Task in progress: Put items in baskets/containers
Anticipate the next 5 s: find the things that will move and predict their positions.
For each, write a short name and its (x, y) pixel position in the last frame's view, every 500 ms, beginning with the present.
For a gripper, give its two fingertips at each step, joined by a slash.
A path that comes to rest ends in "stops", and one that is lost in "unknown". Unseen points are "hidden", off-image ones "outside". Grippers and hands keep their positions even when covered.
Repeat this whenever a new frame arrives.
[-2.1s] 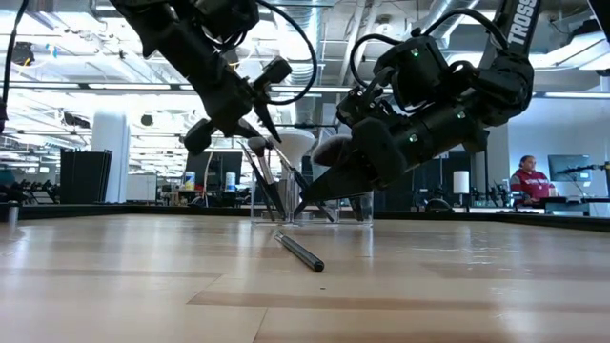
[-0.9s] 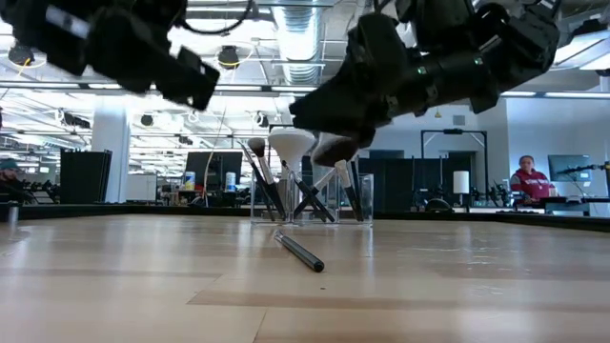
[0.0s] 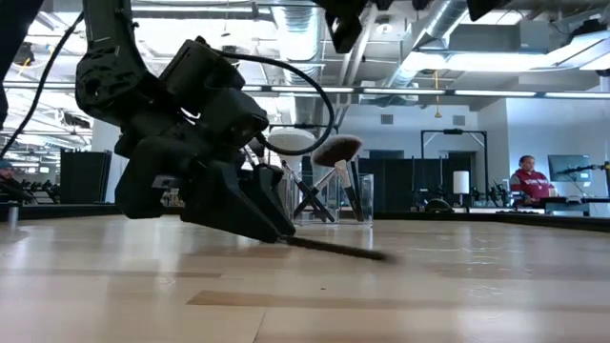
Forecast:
thin black makeup brush: (332, 248) (356, 243) (330, 224) (314, 215) (313, 219) hidden hidden (334, 166) (335, 170) (337, 174) (339, 179)
robot's left gripper: (288, 236)/(272, 240) (275, 249)/(274, 249) (255, 213)/(254, 213) (247, 201)/(247, 202) (249, 200)/(248, 201) (263, 112)/(261, 113) (227, 5)/(226, 3) (230, 48)/(230, 47) (237, 70)/(237, 69) (237, 71)/(237, 71) (196, 45)/(197, 44)
robot's right gripper: outside outside (304, 79)/(302, 90) (256, 205)/(260, 206) (253, 216)/(254, 215) (284, 167)/(284, 167) (331, 11)/(331, 11) (326, 106)/(326, 107) (318, 133)/(319, 133) (317, 114)/(320, 117) (393, 36)/(393, 39)

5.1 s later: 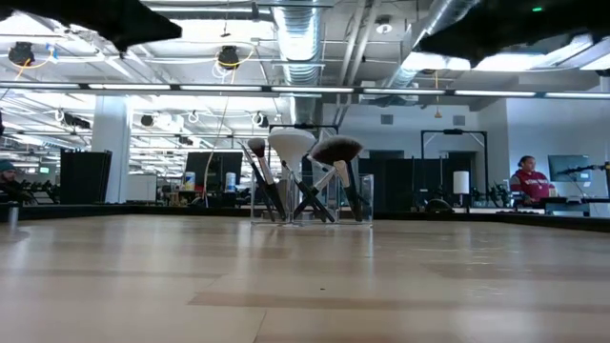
robot's left gripper: (183, 36)/(183, 35) (150, 23)/(150, 23) (151, 31)/(151, 31) (151, 42)/(151, 42) (153, 52)/(153, 52) (153, 44)/(153, 44) stops
robot's right gripper: (415, 44)/(415, 46) (460, 38)/(460, 38) (485, 32)/(485, 32) (486, 44)/(486, 44) (481, 80)/(481, 80) stops

